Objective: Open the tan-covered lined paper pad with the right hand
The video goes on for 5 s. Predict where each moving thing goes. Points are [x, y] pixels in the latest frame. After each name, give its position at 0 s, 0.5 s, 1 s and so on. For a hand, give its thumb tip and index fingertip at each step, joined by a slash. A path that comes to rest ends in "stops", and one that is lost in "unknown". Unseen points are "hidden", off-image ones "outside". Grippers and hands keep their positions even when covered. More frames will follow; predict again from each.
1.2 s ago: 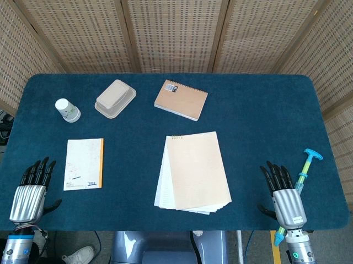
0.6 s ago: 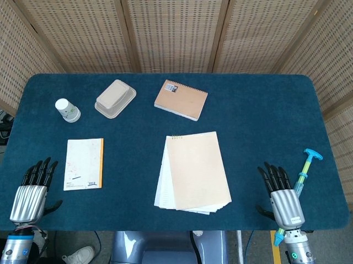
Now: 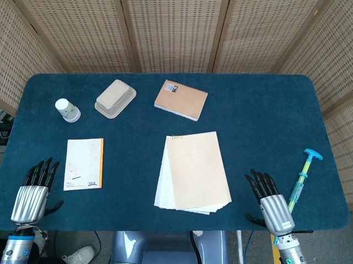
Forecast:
tan-covered lined paper pad: [193, 173] [193, 173] [193, 173] [193, 173] [193, 173] [193, 172] [191, 167] [189, 159] [186, 153] stops
right robot hand: [245, 215]/[245, 175] [223, 218]/[218, 183] [215, 219]/[210, 185] [211, 217]/[206, 183] [208, 214]/[204, 182] [206, 212]/[202, 180] [205, 203]/[200, 175] [203, 194]/[198, 169] [198, 182]/[194, 157] [196, 177]/[191, 147] [195, 174]/[189, 143]

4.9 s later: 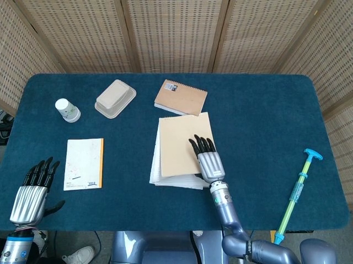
tan-covered lined paper pad: [184, 151] [183, 153] [183, 168] [198, 182] [208, 194] [211, 202] [209, 204] [201, 195] [197, 181] [199, 171] [200, 168]
right robot hand: [195, 174]/[189, 139] [195, 172]/[189, 158] [196, 185]/[189, 171] [217, 194]/[209, 178] [228, 209]/[220, 193] [229, 218]/[219, 200] [225, 206]/[215, 188] [209, 168]/[202, 152] [199, 138]/[195, 124] [202, 126]/[198, 103] [204, 133]/[199, 97]

